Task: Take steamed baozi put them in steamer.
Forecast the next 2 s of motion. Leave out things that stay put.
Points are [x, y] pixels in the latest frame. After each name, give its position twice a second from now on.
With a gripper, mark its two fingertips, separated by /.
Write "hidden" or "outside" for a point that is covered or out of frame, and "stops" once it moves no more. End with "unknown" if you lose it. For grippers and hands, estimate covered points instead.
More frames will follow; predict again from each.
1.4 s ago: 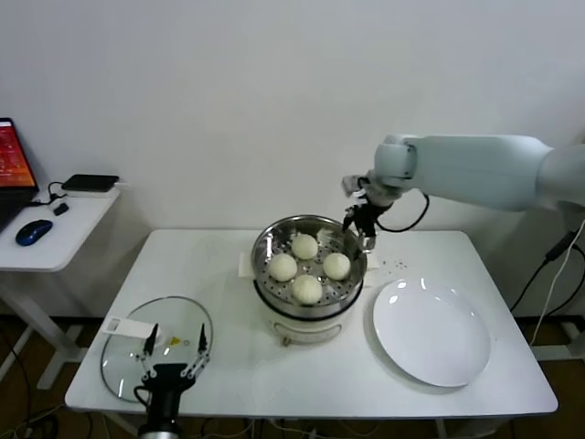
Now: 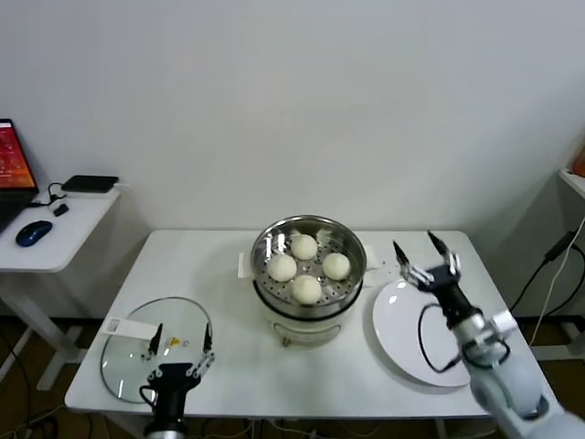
robot's right gripper: [423, 226]/[389, 237] [458, 323]/[420, 324] [470, 329]/[430, 327] stops

